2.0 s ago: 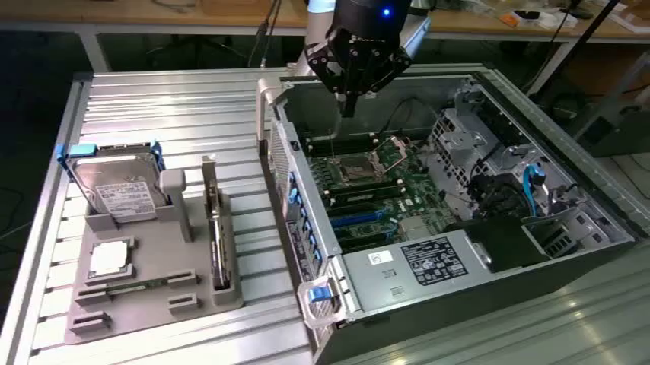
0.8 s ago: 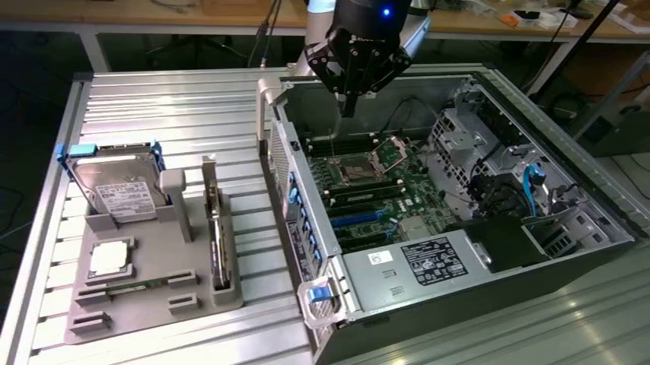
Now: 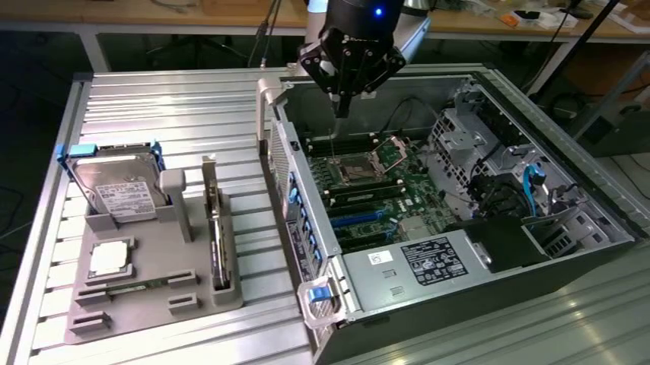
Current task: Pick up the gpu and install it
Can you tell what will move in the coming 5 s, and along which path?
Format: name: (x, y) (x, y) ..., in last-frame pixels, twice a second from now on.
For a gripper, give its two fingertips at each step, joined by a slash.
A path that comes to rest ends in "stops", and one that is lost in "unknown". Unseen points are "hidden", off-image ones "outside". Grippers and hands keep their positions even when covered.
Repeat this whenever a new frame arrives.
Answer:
gripper: (339, 112)/(339, 112) (335, 112)/(335, 112) (329, 112)/(329, 112) (322, 113)/(322, 113) (314, 114)/(314, 114) (307, 114)/(307, 114) (302, 115)/(301, 115) (297, 115)/(296, 115) (293, 116)/(292, 116) (289, 116)/(289, 116) (286, 116)/(285, 116)

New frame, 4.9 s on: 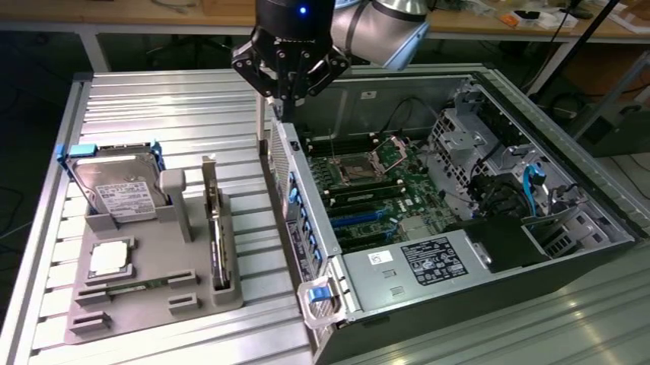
gripper: (287, 116)/(286, 116) (284, 117)/(283, 117) (280, 117)/(280, 117) (277, 118)/(276, 118) (272, 120)/(272, 120) (268, 122)/(268, 122) (265, 124)/(264, 124) (263, 124)/(262, 124) stops

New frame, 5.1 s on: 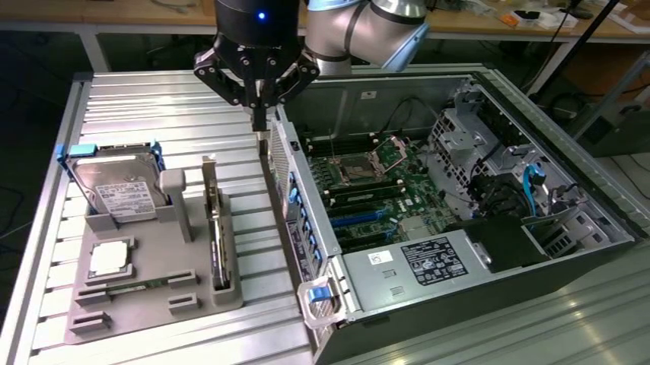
gripper: (259, 125)/(258, 125) (256, 125)/(255, 125) (253, 126)/(253, 126) (249, 128)/(249, 128) (248, 132)/(247, 132) (247, 136)/(247, 136) (247, 142)/(247, 142) (247, 149)/(247, 149) (248, 156)/(247, 156) (248, 164)/(248, 164) (249, 171)/(248, 172)

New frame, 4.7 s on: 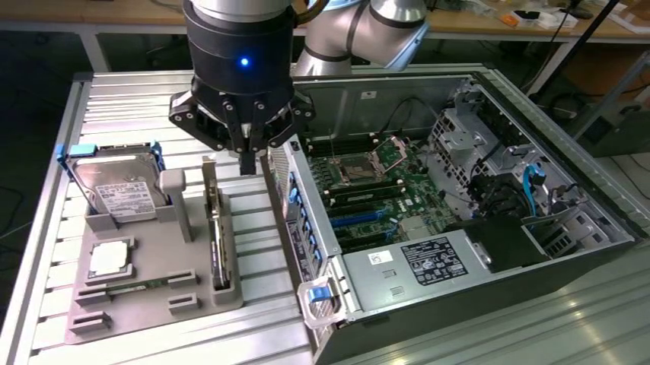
gripper: (248, 167)/(248, 167) (249, 175)/(248, 175) (250, 181)/(249, 181) (250, 191)/(250, 191) (251, 198)/(250, 198) (251, 209)/(251, 209) (248, 212)/(247, 212) (235, 211)/(234, 211) (228, 207)/(227, 207) stops

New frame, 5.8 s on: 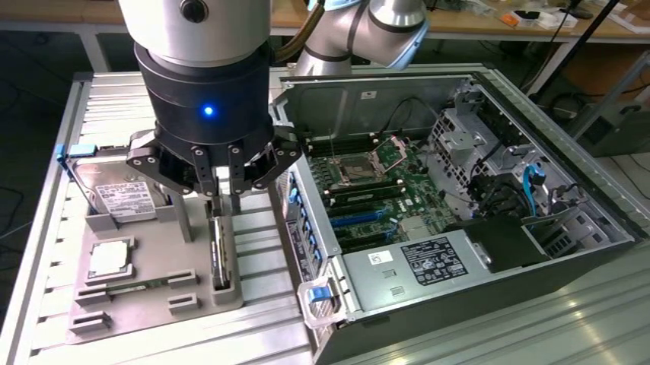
gripper: (238, 206)/(217, 208) (248, 204)/(207, 208) (250, 203)/(204, 207) (250, 201)/(204, 205) (250, 204)/(204, 208) (250, 207)/(205, 211) stops

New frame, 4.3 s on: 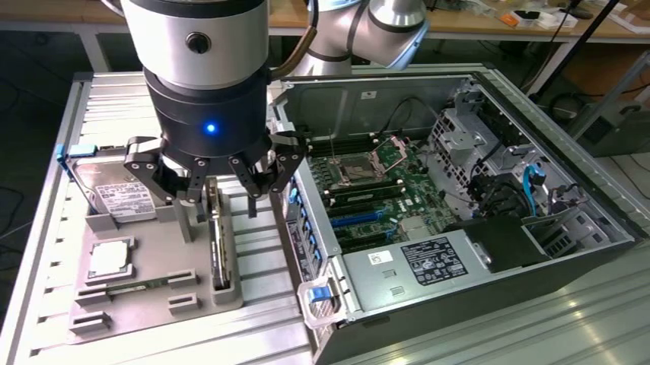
gripper: (250, 209)/(205, 213) (250, 210)/(206, 214) (250, 212)/(206, 216) (250, 213)/(206, 218) (250, 215)/(207, 219) (250, 216)/(207, 220) (250, 218)/(207, 222) (250, 219)/(208, 223) stops

